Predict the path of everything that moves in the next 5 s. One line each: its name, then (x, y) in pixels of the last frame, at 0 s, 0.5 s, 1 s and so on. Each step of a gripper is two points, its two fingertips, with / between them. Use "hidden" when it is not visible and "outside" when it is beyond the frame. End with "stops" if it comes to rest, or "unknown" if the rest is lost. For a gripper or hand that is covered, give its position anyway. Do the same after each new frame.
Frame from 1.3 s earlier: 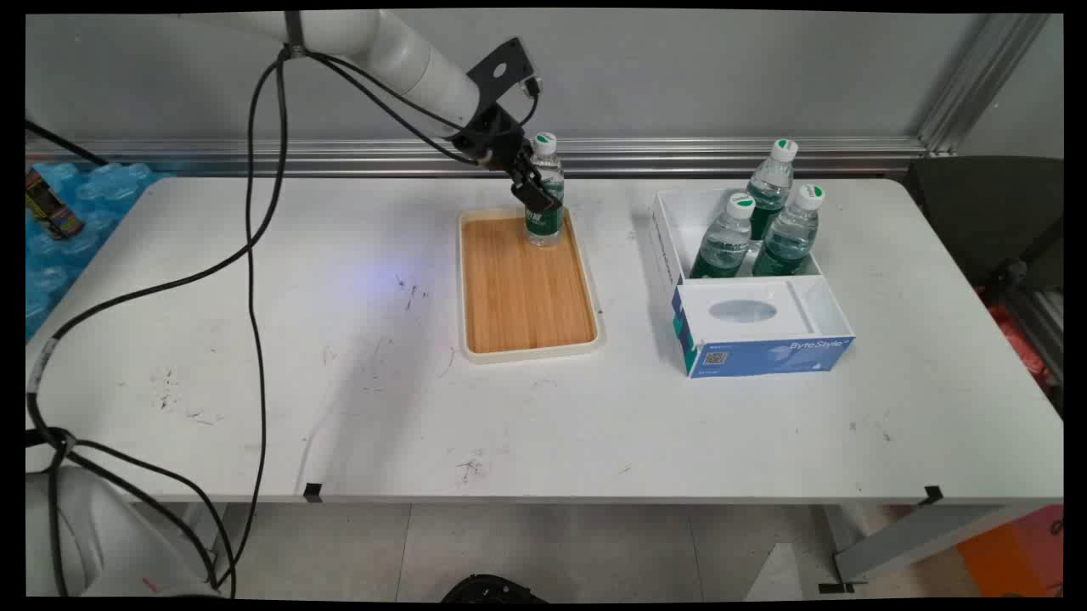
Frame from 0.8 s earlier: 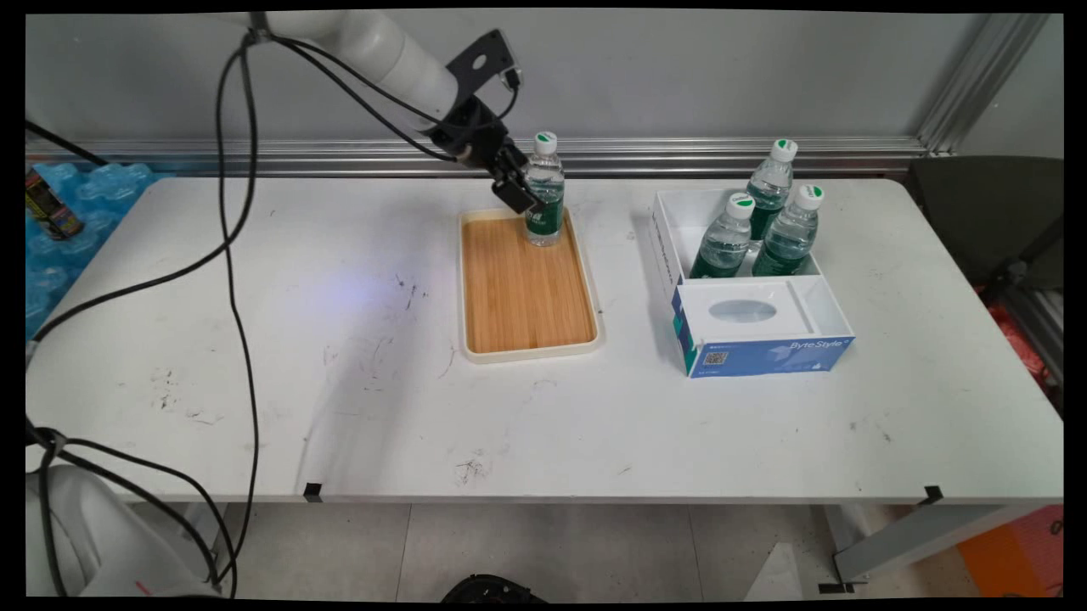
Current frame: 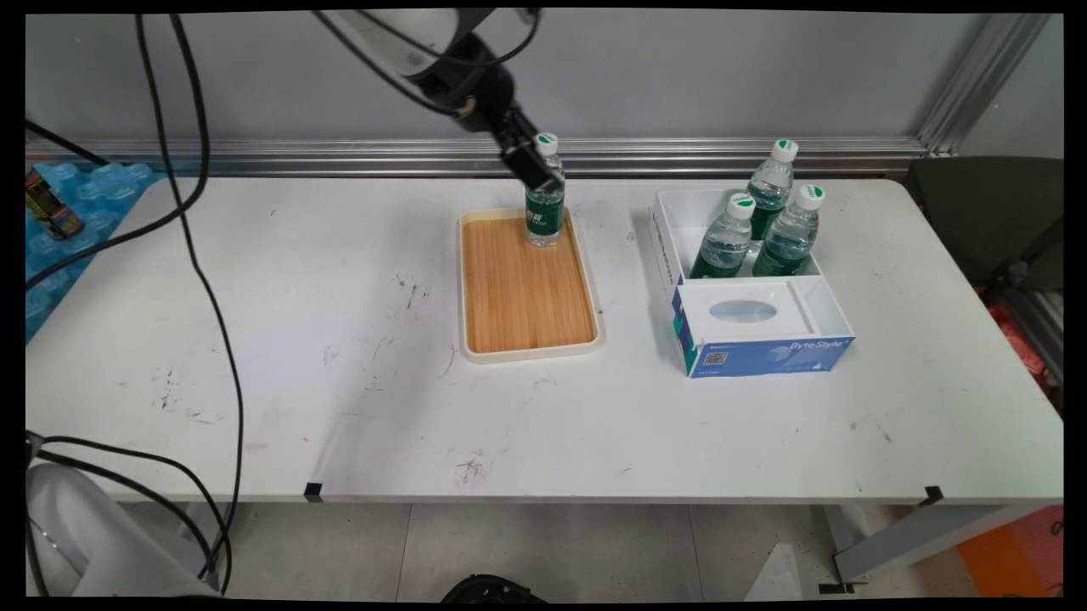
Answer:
water bottle with green label: (722, 249) (722, 249) (722, 249) (722, 249) (722, 247) (729, 228) (701, 214) (640, 211) (579, 208) (566, 230) (567, 246)
black robot gripper: (549, 187)/(543, 166) (654, 204)/(644, 184) (711, 235)/(699, 212) (732, 254)/(720, 228) (737, 256)/(728, 233) (744, 229)/(736, 211) (717, 212)/(710, 193) (654, 212)/(648, 193) (591, 212)/(587, 192) (575, 237)/(572, 217) (575, 259)/(571, 234)

